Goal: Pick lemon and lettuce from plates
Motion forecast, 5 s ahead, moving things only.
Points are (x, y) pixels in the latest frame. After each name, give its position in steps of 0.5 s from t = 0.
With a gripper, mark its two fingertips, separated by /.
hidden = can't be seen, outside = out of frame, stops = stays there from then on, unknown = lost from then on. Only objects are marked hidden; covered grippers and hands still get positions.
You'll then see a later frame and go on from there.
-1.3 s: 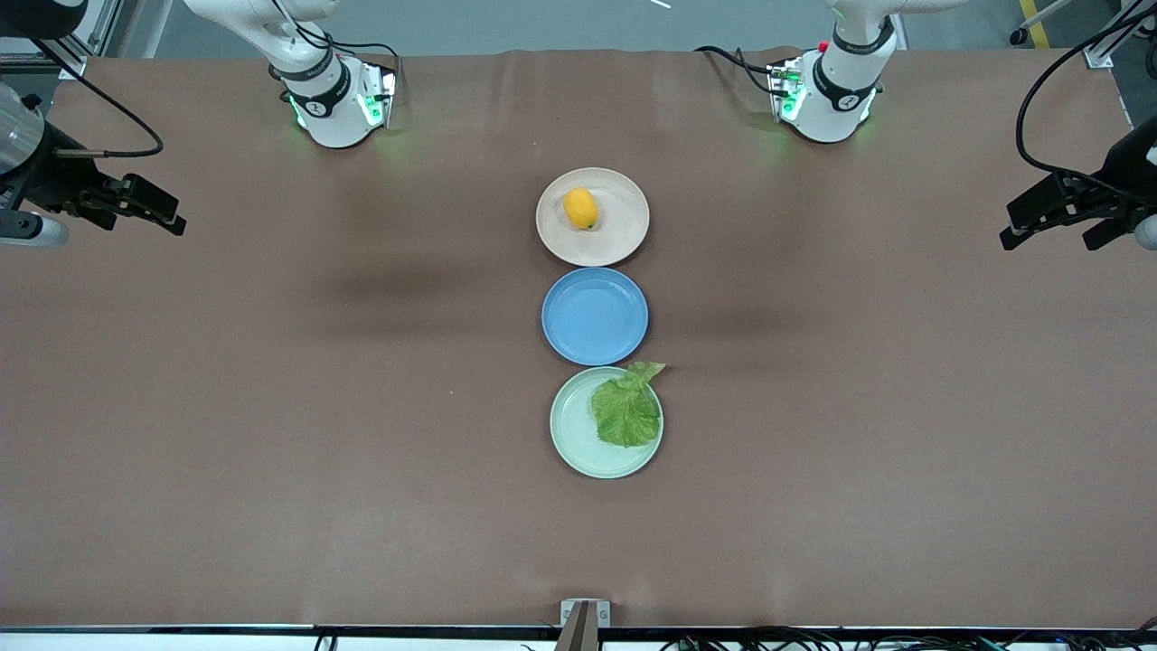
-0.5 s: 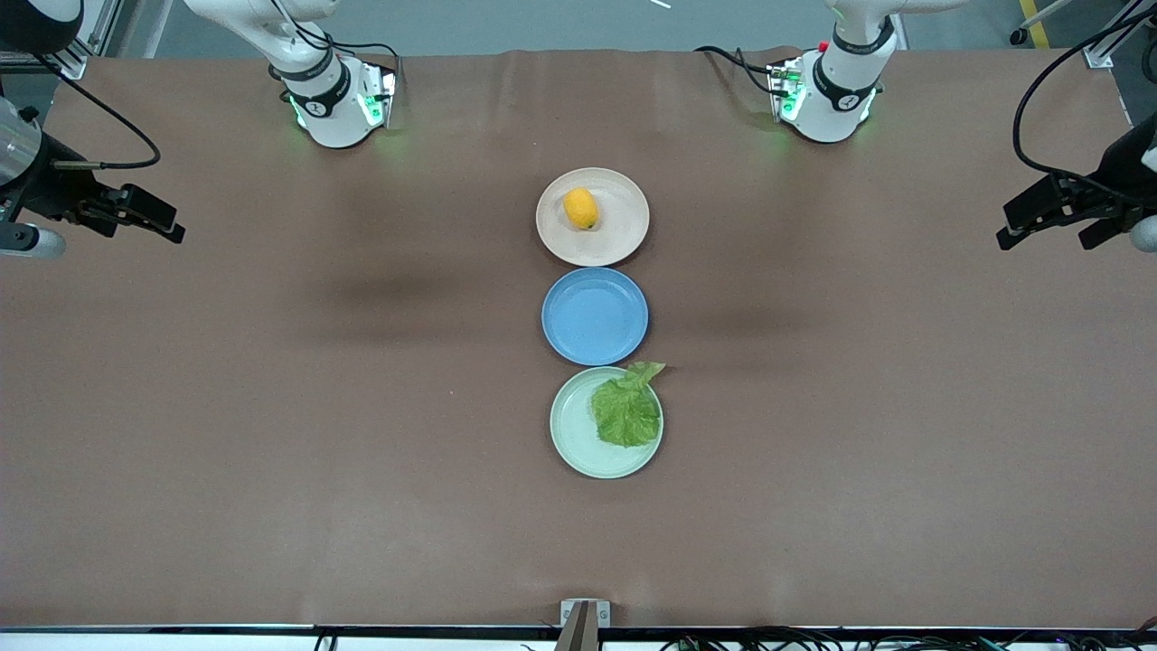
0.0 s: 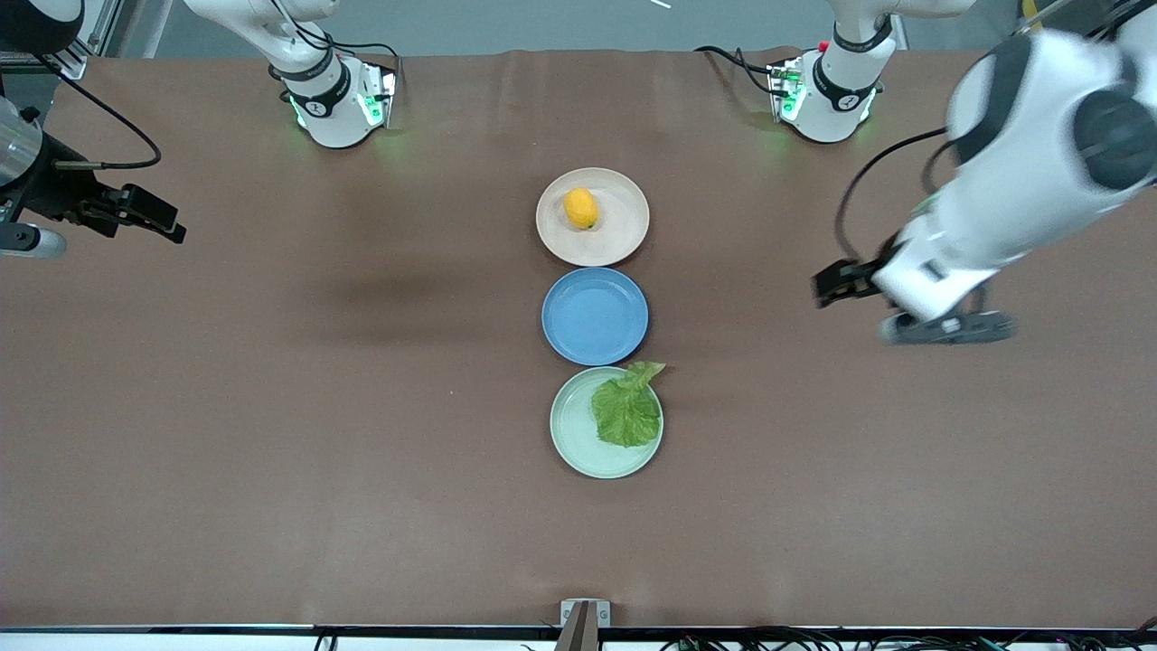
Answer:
green lettuce leaf: (627, 407) (627, 407) (627, 407) (627, 407) (628, 406) (629, 406) (644, 400) (692, 383) (739, 367) (787, 351) (823, 338)
robot's left gripper: (819, 303)/(883, 302) (664, 367)/(716, 354) (628, 401)/(673, 383) (626, 415)/(666, 394) (628, 409)/(653, 394) (633, 406)/(646, 399) (638, 405)/(640, 404) (649, 416)/(650, 415) (774, 370)/(775, 369) (817, 352)/(819, 352) (834, 333)/(836, 333)
robot's right gripper: (119, 231)/(182, 237) (146, 264)/(206, 269) (281, 257)/(336, 272) (440, 211)/(484, 239) (513, 195)/(537, 236) (553, 187)/(559, 230) (576, 211)/(569, 252) (582, 201)/(574, 240) (573, 195)/(587, 234) stops

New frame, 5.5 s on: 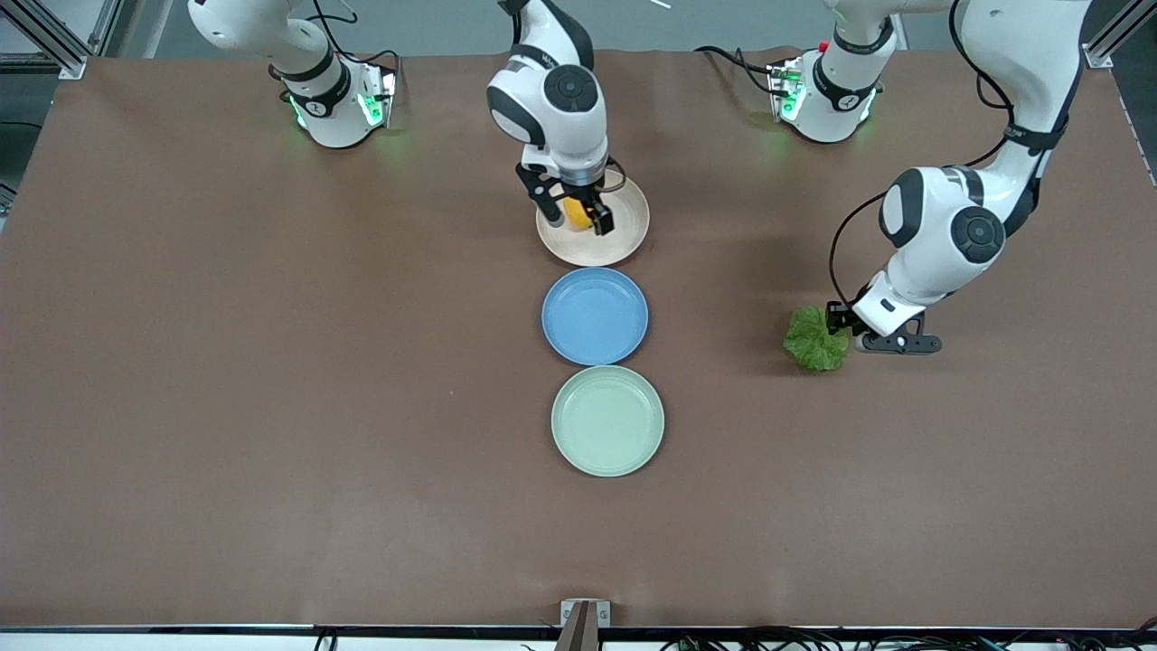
yellow lemon: (580, 208) (580, 208) (580, 208) (580, 208) (580, 208) (580, 208) (509, 233) (402, 296) (330, 359) (328, 375) (327, 377)
robot's left gripper: (832, 329)/(854, 330) (868, 279)/(923, 282) (938, 243)/(1004, 247) (979, 241)/(1051, 244) (981, 268)/(1053, 272) (985, 265)/(1057, 269) (978, 251)/(1050, 255) stops
robot's right gripper: (576, 196)/(600, 230) (577, 200)/(609, 230) (557, 211)/(603, 214) (568, 223)/(610, 212) (569, 219)/(610, 207) (567, 216)/(599, 207) (531, 232)/(563, 229) (365, 298)/(400, 301) (316, 368)/(347, 369) (314, 380)/(345, 381) (303, 380)/(349, 379)

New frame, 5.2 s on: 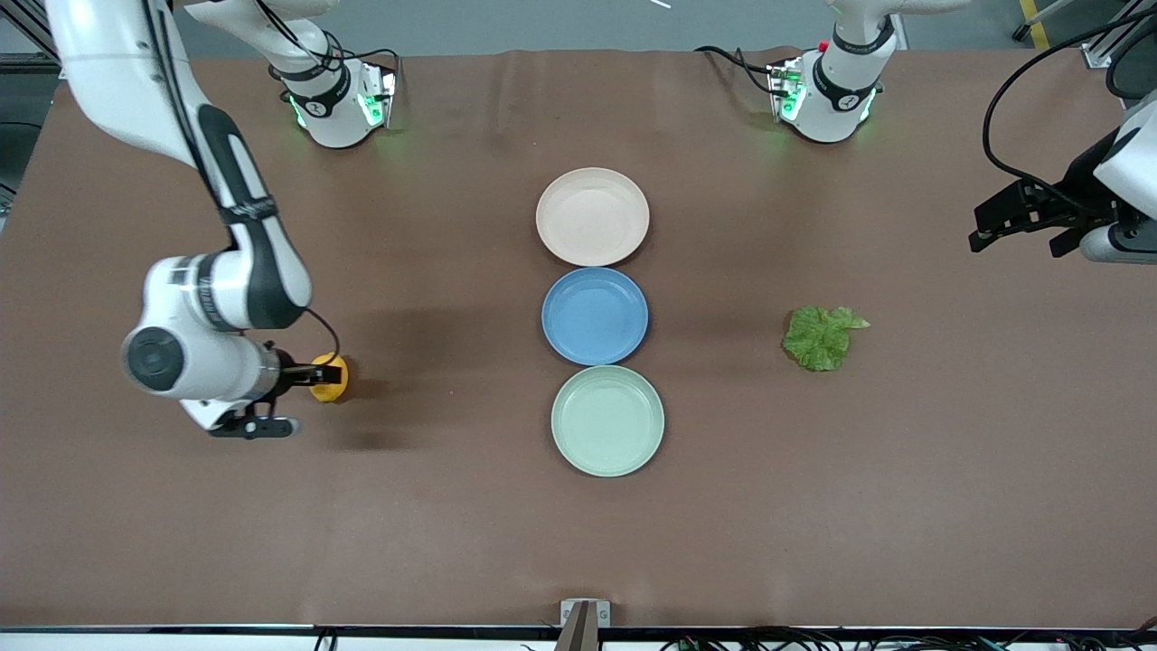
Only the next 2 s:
robot's right gripper: (282, 377)/(332, 377) (177, 344)/(239, 344) (152, 332)/(217, 333) (122, 320)/(189, 321) (125, 280)/(190, 281)

